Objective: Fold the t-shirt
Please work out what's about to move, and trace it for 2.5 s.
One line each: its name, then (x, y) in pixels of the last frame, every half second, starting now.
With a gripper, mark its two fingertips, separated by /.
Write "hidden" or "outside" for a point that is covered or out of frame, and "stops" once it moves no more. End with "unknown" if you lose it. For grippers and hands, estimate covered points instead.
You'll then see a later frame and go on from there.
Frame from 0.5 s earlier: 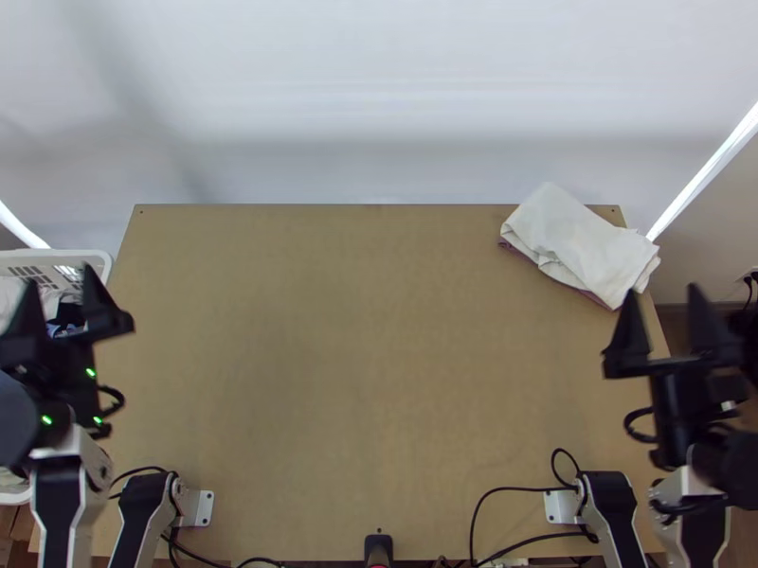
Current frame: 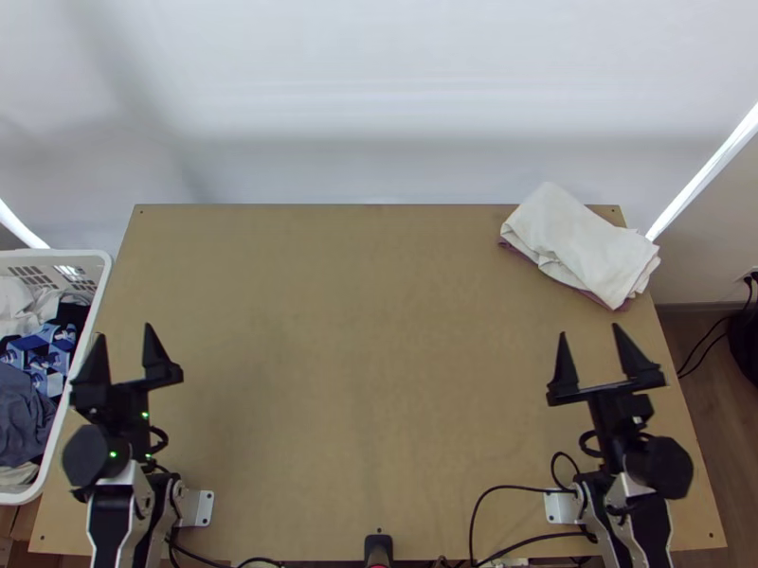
robot's left gripper: (127, 325)/(127, 325) (137, 341)/(137, 341) stops
robot's right gripper: (590, 326)/(590, 326) (583, 340)/(583, 340) stops

